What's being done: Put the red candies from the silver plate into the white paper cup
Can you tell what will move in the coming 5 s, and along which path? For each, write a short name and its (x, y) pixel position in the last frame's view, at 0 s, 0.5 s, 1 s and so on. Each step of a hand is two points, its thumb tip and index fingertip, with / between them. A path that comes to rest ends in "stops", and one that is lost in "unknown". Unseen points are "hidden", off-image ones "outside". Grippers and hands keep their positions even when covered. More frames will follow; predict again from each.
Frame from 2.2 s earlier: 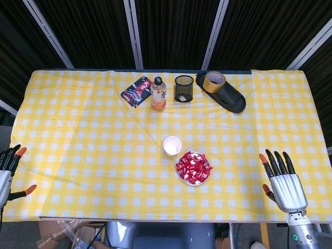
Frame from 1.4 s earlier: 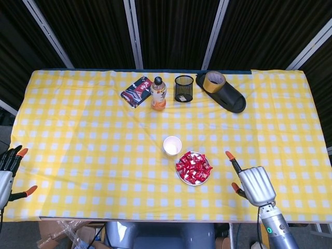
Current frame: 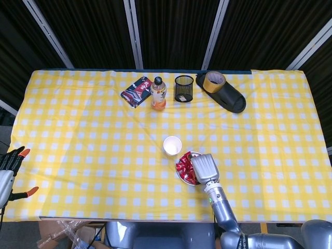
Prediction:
red wrapped candy: hidden hidden (194, 165) (187, 159) (175, 148) (170, 149) stops
right robot hand: (195, 175)/(190, 158) (197, 172)/(193, 160) (195, 168)/(193, 162) (188, 160)/(186, 154) (176, 149)/(174, 143) (172, 148)/(168, 136) (179, 158)/(174, 142) (190, 172)/(185, 154) (196, 175)/(192, 158) (199, 174)/(196, 160) (198, 172)/(196, 161)

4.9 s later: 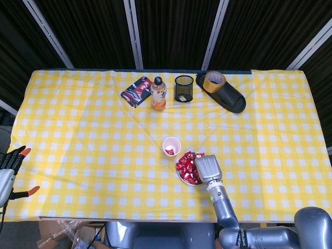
red wrapped candy: hidden hidden hidden (199, 163) (198, 164) (197, 163) (190, 157) (178, 146) (173, 146) stops
right robot hand: (198, 172)/(196, 161) (197, 170)/(194, 161) (198, 168)/(195, 158) (202, 167)/(199, 158) (199, 167)/(197, 160) (198, 166)/(196, 159) (191, 159)/(189, 152) (179, 149)/(176, 142) (174, 148)/(171, 142) (173, 150)/(169, 140) (176, 156)/(171, 141)

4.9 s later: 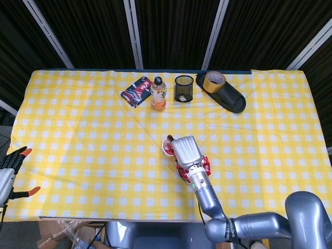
right robot hand: (174, 152)/(169, 137) (185, 172)/(180, 157) (188, 178)/(184, 163) (189, 177)/(186, 164) (190, 175)/(187, 164) (189, 174)/(186, 164) (189, 173)/(186, 164) (190, 174)/(187, 160) (192, 176)/(187, 159) (191, 176)/(187, 160) (189, 175)/(185, 164)

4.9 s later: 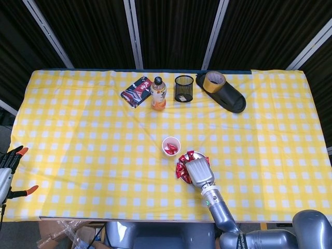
red wrapped candy: (187, 170) (188, 170) (190, 168) (190, 164) (184, 154) (174, 148) (168, 148) (168, 148) (173, 151) (171, 148) (167, 147)
right robot hand: (189, 175)/(185, 163) (189, 173)/(186, 165) (192, 171)/(189, 163) (192, 167)/(189, 159) (185, 157)/(183, 149) (176, 150)/(173, 141) (170, 150)/(167, 138) (177, 160)/(172, 144) (187, 172)/(181, 155) (190, 174)/(185, 156) (193, 174)/(189, 155)

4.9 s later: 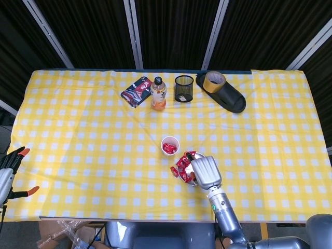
red wrapped candy: hidden hidden (203, 169) (203, 170) (203, 170) (201, 170) (198, 169) (191, 161) (180, 152) (172, 147) (170, 147)
red wrapped candy: hidden (196, 175) (196, 175) (196, 175) (196, 175) (193, 173) (192, 172) (190, 171) hidden hidden hidden
right robot hand: (192, 174)/(187, 155) (198, 175)/(195, 156) (203, 175)/(200, 157) (205, 174)/(203, 160) (205, 173)/(203, 162) (203, 173)/(201, 164) (200, 171)/(197, 163) (192, 164)/(189, 156) (181, 155)/(178, 146) (173, 149)/(170, 141) (171, 150)/(165, 137)

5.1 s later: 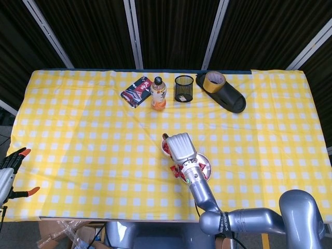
red wrapped candy: hidden (190, 170) (191, 169) (191, 169) (191, 169) (192, 169) (192, 169) (191, 162) (183, 151) (176, 146) (172, 145)
right robot hand: (170, 150)/(164, 136) (184, 162)/(179, 146) (197, 177)/(192, 158) (199, 179)/(195, 160) (198, 177)/(194, 160) (196, 174)/(193, 162) (195, 172)/(193, 163) (194, 165)/(191, 157) (187, 153)/(184, 146) (179, 147)/(177, 140) (178, 147)/(174, 137)

